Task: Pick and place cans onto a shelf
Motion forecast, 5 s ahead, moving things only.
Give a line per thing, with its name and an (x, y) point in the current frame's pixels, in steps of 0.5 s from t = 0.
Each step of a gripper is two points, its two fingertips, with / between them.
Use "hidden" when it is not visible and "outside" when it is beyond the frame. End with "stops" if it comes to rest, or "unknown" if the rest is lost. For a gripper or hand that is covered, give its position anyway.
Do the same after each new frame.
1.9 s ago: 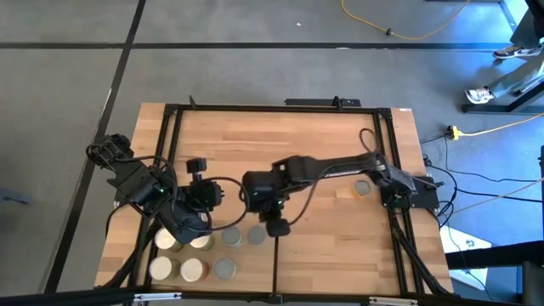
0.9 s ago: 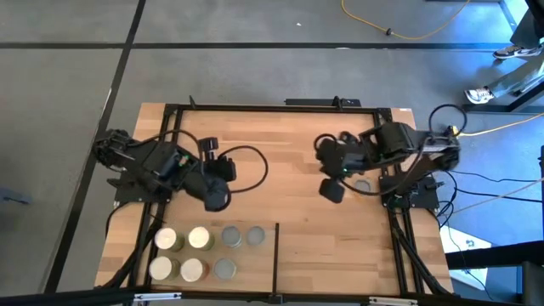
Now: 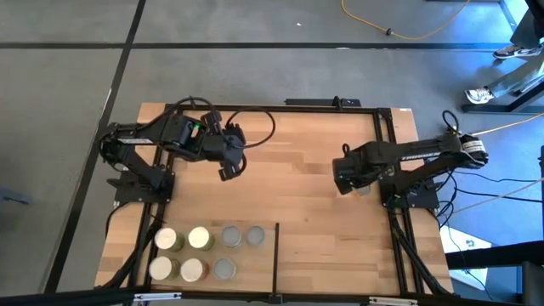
orange can with grey lid: (361, 190) (361, 190) (361, 190) hidden hidden hidden hidden hidden hidden hidden (265, 190)
robot's left gripper: (237, 144)/(237, 144) (236, 139)/(236, 139) (236, 134)/(236, 134) (236, 134)/(236, 134) (236, 135)/(236, 135) (233, 135)/(233, 135) (232, 138)/(232, 138) (233, 143)/(233, 143) (233, 148)/(233, 148) (231, 164)/(231, 164) (234, 176)/(233, 177)
robot's right gripper: (358, 183)/(362, 181) (357, 189)/(361, 187) (353, 191)/(357, 189) (346, 186)/(346, 186) (323, 179)/(323, 179) (289, 172)/(289, 172) (275, 192)/(275, 191) (275, 195)/(274, 194) (271, 191)/(268, 189) (286, 183)/(283, 180) (303, 167)/(303, 167)

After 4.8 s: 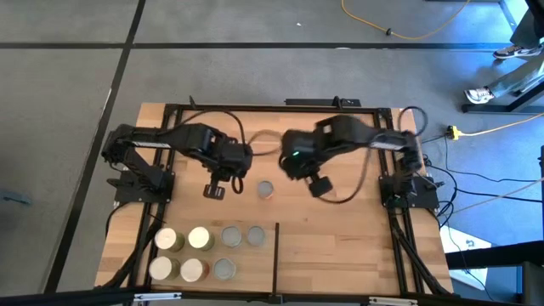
orange can with grey lid: (265, 190) (265, 190) (265, 190) (265, 190) (265, 190) (265, 189) hidden hidden hidden (250, 247) (254, 252)
robot's left gripper: (229, 176)/(229, 176) (247, 177)/(246, 180) (256, 186)/(254, 188) (260, 194)/(258, 196) (262, 194)/(260, 196) (263, 192)/(261, 194) (263, 194)/(262, 194) (261, 186)/(261, 187) (253, 188)/(253, 189) (236, 243)/(236, 244) (252, 262)/(252, 263)
robot's right gripper: (294, 174)/(293, 174) (318, 159)/(318, 159) (336, 147)/(336, 146) stops

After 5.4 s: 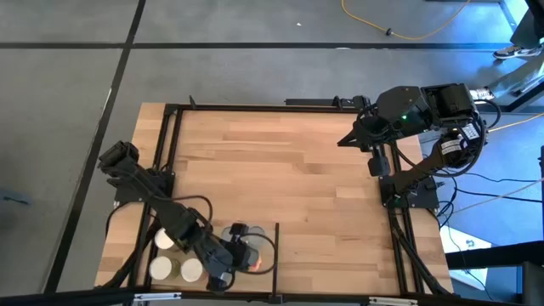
robot's left gripper: (249, 267)/(249, 268) (251, 277)/(251, 277) (255, 273)/(254, 273) (254, 272)/(254, 272) (251, 278)/(250, 279) (253, 280)/(252, 283) (258, 275)/(257, 278) (252, 224)/(252, 224) (204, 173)/(204, 173) (154, 126)/(154, 126) (144, 121)/(144, 121)
robot's right gripper: (338, 147)/(338, 145) (338, 147)/(338, 145) (338, 147)/(338, 145) (338, 147)/(338, 145) (338, 147)/(338, 145) (338, 147)/(338, 145) (341, 150)/(341, 149) (364, 152)/(364, 152) (381, 143)/(381, 142) (396, 128)/(396, 128) (414, 123)/(414, 123)

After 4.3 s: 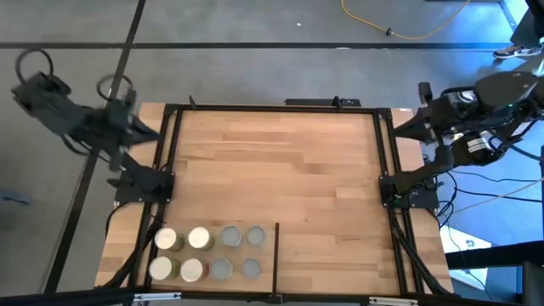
robot's left gripper: (169, 144)/(169, 144) (147, 119)/(147, 119) (144, 121)/(144, 121) (151, 128)/(151, 128) (166, 143)/(166, 143) (182, 165)/(182, 165) (193, 191)/(193, 191) (202, 202)/(202, 202) (200, 209)/(200, 209) stops
robot's right gripper: (388, 135)/(388, 135) (410, 123)/(410, 123) (414, 128)/(414, 128) (410, 138)/(409, 138) (395, 150)/(395, 150) (373, 164)/(373, 163) (353, 177)/(352, 177) (346, 185)/(345, 185) (344, 189)/(344, 189) stops

